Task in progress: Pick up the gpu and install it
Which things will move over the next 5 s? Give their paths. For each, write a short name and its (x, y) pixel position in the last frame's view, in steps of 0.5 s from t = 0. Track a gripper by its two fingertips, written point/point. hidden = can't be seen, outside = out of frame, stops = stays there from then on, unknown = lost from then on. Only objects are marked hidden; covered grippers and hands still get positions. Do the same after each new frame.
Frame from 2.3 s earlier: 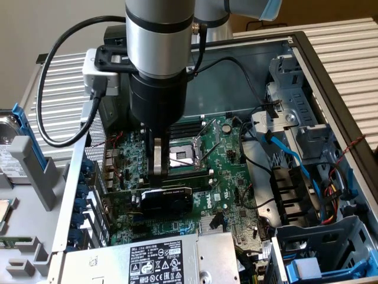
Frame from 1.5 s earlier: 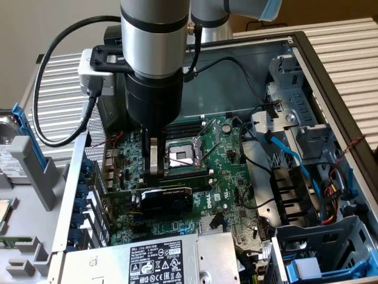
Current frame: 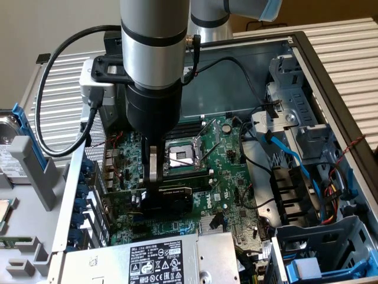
black robot gripper: (153, 192)/(153, 188) (152, 193)/(152, 189) (152, 193)/(152, 189) (152, 194)/(152, 190) (152, 194)/(152, 190) (150, 193)/(150, 190) (149, 193)/(149, 190) (148, 193)/(148, 189) stops

